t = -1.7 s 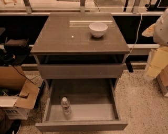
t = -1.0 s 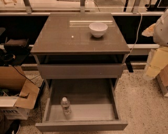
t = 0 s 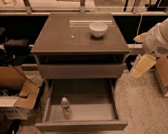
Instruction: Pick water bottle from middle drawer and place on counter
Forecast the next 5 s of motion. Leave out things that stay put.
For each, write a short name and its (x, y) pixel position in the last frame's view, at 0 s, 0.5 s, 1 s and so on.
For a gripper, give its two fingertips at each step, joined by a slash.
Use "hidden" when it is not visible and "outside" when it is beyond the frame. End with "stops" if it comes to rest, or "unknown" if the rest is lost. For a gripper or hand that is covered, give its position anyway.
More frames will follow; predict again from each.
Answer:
robot gripper with yellow fingers: (132, 78)/(134, 39) (122, 82)/(125, 46) (109, 89)/(113, 55) (103, 91)/(108, 57) (100, 92)/(106, 60) (91, 93)/(100, 67) (86, 93)/(95, 68) (82, 94)/(90, 68) (78, 96)/(85, 70) (78, 99)/(83, 73) (78, 102)/(81, 75)

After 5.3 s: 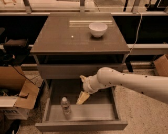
clear plastic water bottle: (66, 106) (66, 106) (66, 106) (66, 106) (66, 106) (66, 106) (65, 107) (65, 104) (67, 98) (72, 89) (75, 77)
robot gripper with yellow fingers: (78, 104)/(80, 76) (76, 106)/(79, 79) (74, 109)/(78, 83) (71, 111)/(76, 85) (67, 114)/(72, 88) (63, 114)/(68, 92) (59, 111)/(63, 97) (60, 108)/(63, 97) (62, 102)/(63, 92) (66, 93)/(66, 83) (69, 82)/(69, 72)

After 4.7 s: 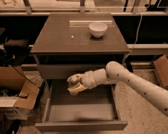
clear plastic water bottle: (74, 85) (76, 74) (78, 67) (79, 61) (80, 51) (79, 43) (78, 36) (81, 32) (83, 26) (78, 28) (73, 31)
robot gripper with yellow fingers: (68, 90)/(68, 80) (70, 79)/(70, 69) (71, 73)/(71, 63) (72, 68)/(72, 57) (71, 58)/(71, 45) (70, 51)/(70, 38) (69, 45)/(69, 30) (72, 38)/(72, 24) (74, 31)/(76, 18) (70, 33)/(71, 21) (66, 36)/(67, 24)

